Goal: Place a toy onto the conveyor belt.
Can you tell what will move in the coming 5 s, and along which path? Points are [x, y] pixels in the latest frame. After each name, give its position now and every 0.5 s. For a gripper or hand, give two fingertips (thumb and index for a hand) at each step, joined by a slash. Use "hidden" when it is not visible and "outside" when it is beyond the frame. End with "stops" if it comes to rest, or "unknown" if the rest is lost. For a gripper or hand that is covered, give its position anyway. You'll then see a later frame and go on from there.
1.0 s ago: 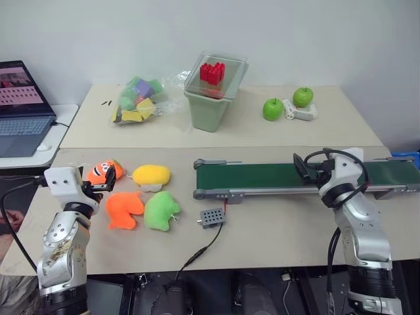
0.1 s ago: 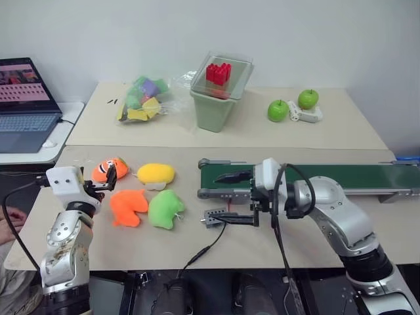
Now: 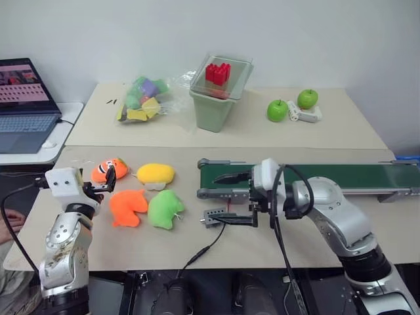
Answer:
orange plush fish toy: [128, 207] [128, 207] [128, 207] [128, 207] [129, 207] [134, 205] [140, 200] [141, 199] [138, 199] [117, 136] [199, 162]
left gripper: [112, 166]/[81, 169] [110, 198]/[95, 202] [117, 234]/[114, 238] [120, 220]/[119, 226] [115, 204]/[117, 216] [119, 205]/[123, 226] [130, 188]/[132, 213] [134, 195]/[133, 201] [133, 198]/[132, 203] [110, 135]/[108, 139] [194, 163]/[192, 166]
right gripper: [211, 218]/[213, 180] [213, 218]/[215, 184] [216, 219]/[218, 186] [217, 216]/[220, 186] [217, 211]/[223, 183] [218, 205]/[227, 178] [220, 201]/[231, 173] [220, 199]/[228, 171] [220, 199]/[229, 171] [223, 197]/[232, 171] [251, 178]/[263, 156]
hand on the left: [19, 220]/[24, 224] [19, 220]/[24, 223] [20, 219]/[26, 222] [13, 174]/[6, 167] [16, 144]/[5, 138] [22, 145]/[10, 140] [28, 145]/[16, 140] [31, 147]/[22, 141] [33, 149]/[25, 140] [26, 143]/[16, 135] [18, 144]/[7, 138]
hand on the right: [20, 213]/[25, 219] [21, 211]/[27, 217] [23, 209]/[30, 214] [21, 212]/[28, 218] [19, 214]/[26, 220] [23, 213]/[29, 219] [28, 211]/[33, 217] [30, 212]/[37, 218] [30, 214]/[36, 220] [25, 211]/[31, 217] [20, 214]/[26, 220]

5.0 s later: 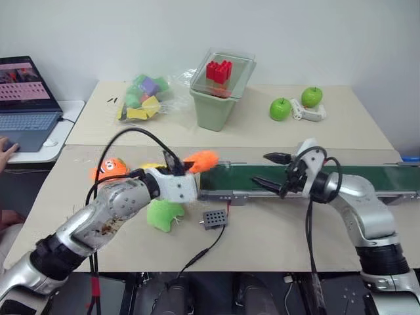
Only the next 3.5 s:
orange plush fish toy: [199, 162] [222, 179] [228, 170] [232, 171] [244, 171] [281, 171] [321, 172] [344, 172]
left gripper: [194, 163]/[192, 166] [222, 182]/[219, 182] [226, 169]/[223, 172] [222, 159]/[217, 179] [211, 162]/[206, 179] [182, 159]/[169, 140] [130, 164]/[109, 161] [110, 164]/[85, 169]
right gripper: [251, 178]/[263, 156] [261, 177]/[278, 157] [262, 178]/[280, 158] [261, 176]/[280, 157] [258, 177]/[276, 159] [256, 173]/[275, 154] [255, 171]/[276, 157] [259, 168]/[282, 157]

